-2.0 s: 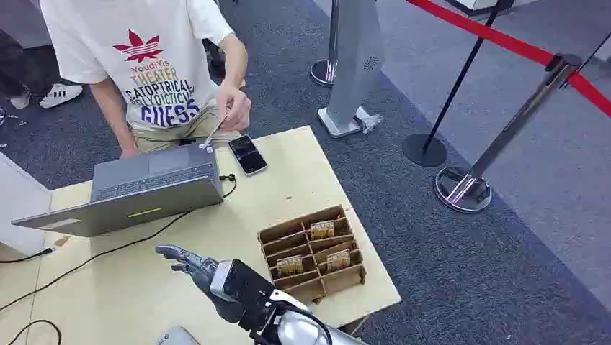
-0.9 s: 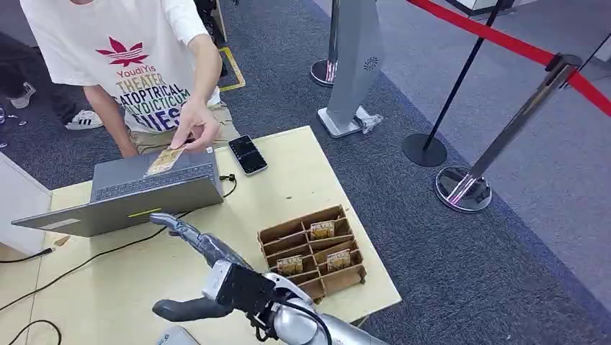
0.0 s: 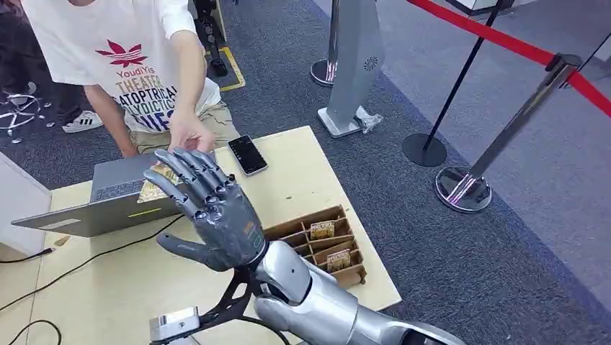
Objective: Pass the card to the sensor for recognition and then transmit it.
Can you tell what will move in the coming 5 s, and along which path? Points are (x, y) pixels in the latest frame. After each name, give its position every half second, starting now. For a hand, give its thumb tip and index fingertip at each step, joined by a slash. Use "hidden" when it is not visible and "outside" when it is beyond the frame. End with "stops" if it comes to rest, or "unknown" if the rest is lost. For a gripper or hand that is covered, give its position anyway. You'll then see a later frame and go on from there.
gold printed card: (158, 182) (167, 208) (166, 200) (147, 233) (116, 291) (94, 344) hidden hidden hidden hidden (190, 325)
five-fingered robot hand: (158, 238)/(144, 173) (174, 227)/(137, 169) (166, 210)/(154, 182) (145, 236)/(138, 222) (117, 290)/(100, 279) (98, 344)/(74, 341) (156, 344)/(140, 344) (166, 344)/(153, 340) (176, 344)/(170, 328) (184, 344)/(181, 323) (185, 337)/(187, 310)
human hand: (171, 157)/(181, 163) (176, 174)/(189, 180) (187, 176)/(200, 181) (219, 171)/(230, 173) (263, 161)/(272, 161) (299, 153)/(306, 151) (252, 154)/(270, 152) (275, 150)/(284, 149) (257, 153)/(276, 152) (270, 150)/(282, 149) (275, 149)/(284, 148)

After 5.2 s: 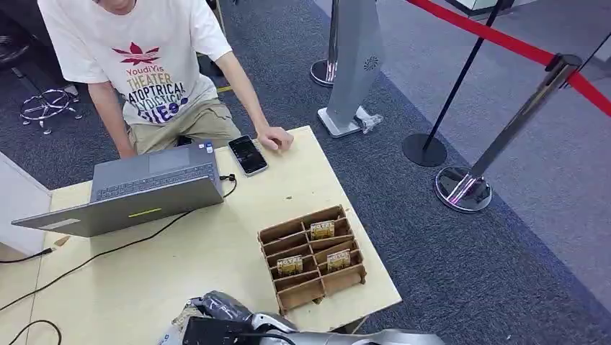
gold printed card: (190, 325) (167, 260) (150, 228) (134, 196) (120, 167) (120, 153) (154, 147) (238, 152) (288, 155) stops
five-fingered robot hand: (185, 334)/(190, 304) (158, 257)/(165, 233) (140, 227)/(144, 206) (123, 196)/(123, 178) (112, 175)/(108, 153) (128, 191)/(116, 141) (141, 207)/(127, 142) (152, 223)/(143, 163) (177, 235)/(172, 184) (227, 241)/(219, 202) (276, 248)/(266, 221)
human hand: (276, 149)/(284, 149) (275, 149)/(284, 149) (225, 149)/(236, 150) (175, 149)/(187, 151) (138, 147)/(151, 150) (148, 141)/(163, 143) (180, 140)/(195, 141) (242, 147)/(254, 145) (280, 151)/(289, 148) stops

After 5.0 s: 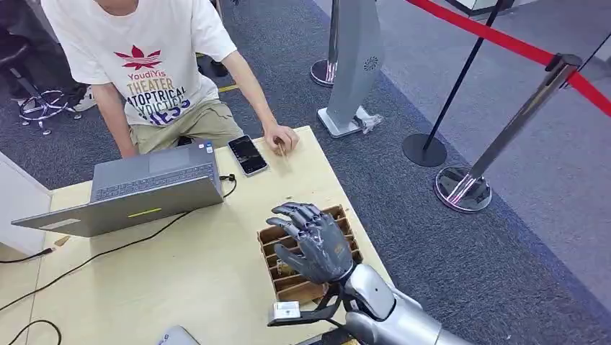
gold hotel card: hidden hidden hidden hidden hidden hidden hidden (297, 233) (297, 230) (296, 225) (280, 217)
five-fingered robot hand: (276, 248)/(266, 221) (277, 253)/(267, 223) (279, 257)/(270, 228) (283, 253)/(276, 233) (286, 247)/(279, 230) (286, 244)/(278, 225) (287, 241)/(278, 220) (291, 238)/(283, 219) (296, 235)/(293, 222) (297, 229)/(295, 220) (288, 212)/(281, 207)

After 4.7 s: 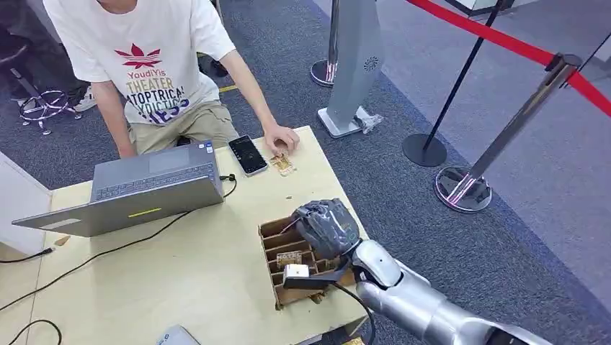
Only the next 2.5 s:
gold hotel card: (294, 223) (271, 213) (243, 189) (216, 149) (218, 148) hidden
five-fingered robot hand: (297, 226)/(293, 217) (281, 203)/(273, 199) (259, 170)/(248, 170) (233, 131)/(221, 130) (234, 136)/(225, 131) (221, 166)/(235, 98)
human hand: (281, 156)/(291, 151) (281, 153)/(290, 148) (249, 135)/(262, 138) (189, 119)/(215, 126) (209, 148)/(219, 139) (268, 141)/(281, 139)

